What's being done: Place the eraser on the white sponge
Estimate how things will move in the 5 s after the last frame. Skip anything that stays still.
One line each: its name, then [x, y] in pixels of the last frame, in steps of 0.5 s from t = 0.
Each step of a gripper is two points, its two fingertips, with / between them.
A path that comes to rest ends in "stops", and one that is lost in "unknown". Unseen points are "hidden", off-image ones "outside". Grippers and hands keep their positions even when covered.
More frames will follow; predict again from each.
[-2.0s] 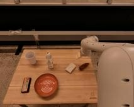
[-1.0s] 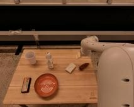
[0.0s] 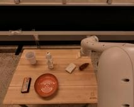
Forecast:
robot's right gripper: [76, 59]/[88, 57] [76, 59]/[88, 57] [74, 61]/[86, 57] [69, 67]/[81, 62] [58, 77]/[72, 69] [45, 83]/[59, 72] [43, 84]/[57, 73] [43, 84]/[57, 73] [35, 83]/[49, 71] [24, 83]/[39, 71] [12, 88]/[29, 76]

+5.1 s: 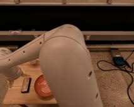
black eraser with orange and white label: [26, 85] [26, 85] [26, 85] [26, 85] [26, 85] [26, 85] [26, 85] [26, 84] [26, 83] [30, 81] [41, 82]
robot's right gripper: [12, 88]/[29, 77] [11, 89]/[28, 77] [12, 88]/[29, 77] [15, 88]/[31, 78] [18, 88]/[33, 79] [19, 88]/[33, 80] [17, 90]/[32, 82] [23, 88]/[31, 84] [24, 83]/[25, 83] [29, 81]/[30, 81] [41, 81]/[42, 81]

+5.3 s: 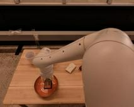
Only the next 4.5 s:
black eraser with orange and white label: [48, 82] [56, 78] [62, 73] [66, 71] [69, 69] [71, 68] [72, 67] stops
robot's right gripper: [48, 81]/[49, 81] [56, 78]/[57, 78] [61, 73]/[62, 72] [66, 70]/[67, 70] [69, 69]/[69, 68] [69, 68]/[72, 67] [66, 68]/[77, 66] [65, 67]/[78, 64] [65, 66]/[77, 64] [64, 65]/[76, 63]

